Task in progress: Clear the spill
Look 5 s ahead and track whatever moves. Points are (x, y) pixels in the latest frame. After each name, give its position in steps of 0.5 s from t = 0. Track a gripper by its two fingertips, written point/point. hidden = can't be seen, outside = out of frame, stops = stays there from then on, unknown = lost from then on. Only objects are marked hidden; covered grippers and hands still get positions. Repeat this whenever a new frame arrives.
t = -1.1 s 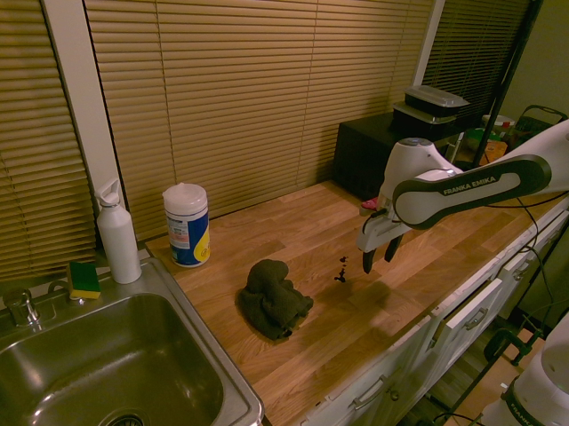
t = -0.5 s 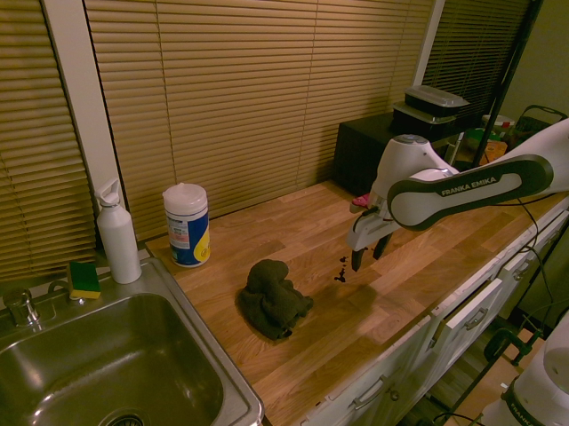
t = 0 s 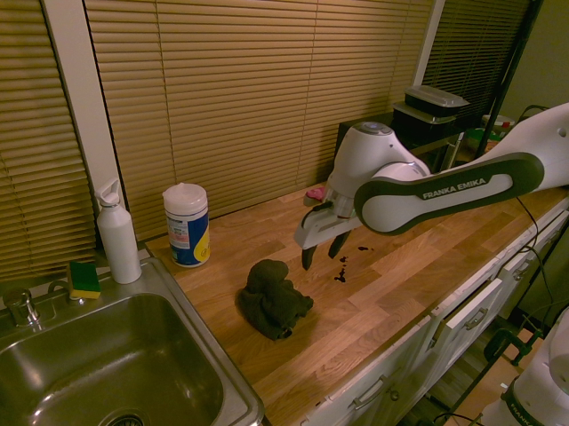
dark green cloth: (274, 300) (274, 300) (274, 300) (274, 300) (276, 298) (285, 293) (302, 283) (329, 273) (351, 260) (366, 249) (372, 245)
gripper: (333, 254)/(308, 265) (289, 272)/(261, 283) (289, 283)/(261, 295) (288, 288)/(265, 298) (287, 286)/(273, 293) (290, 283)/(282, 287) (315, 273)/(307, 277) (341, 264)/(333, 266) (363, 256)/(355, 257) (382, 246)/(374, 246) (388, 243)/(380, 243)

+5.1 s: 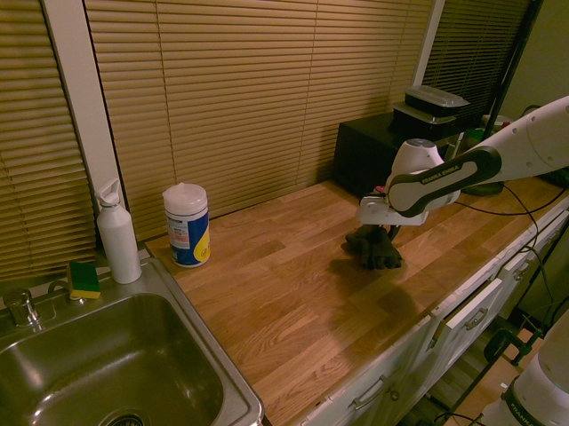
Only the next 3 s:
dark green cloth: (373, 245) (361, 252) (334, 265) (299, 280) (272, 296) (269, 301) (270, 303)
gripper: (387, 243)/(379, 243) (370, 246)/(362, 247) (343, 256)/(335, 257) (306, 268)/(298, 270) (278, 283)/(270, 287) stops

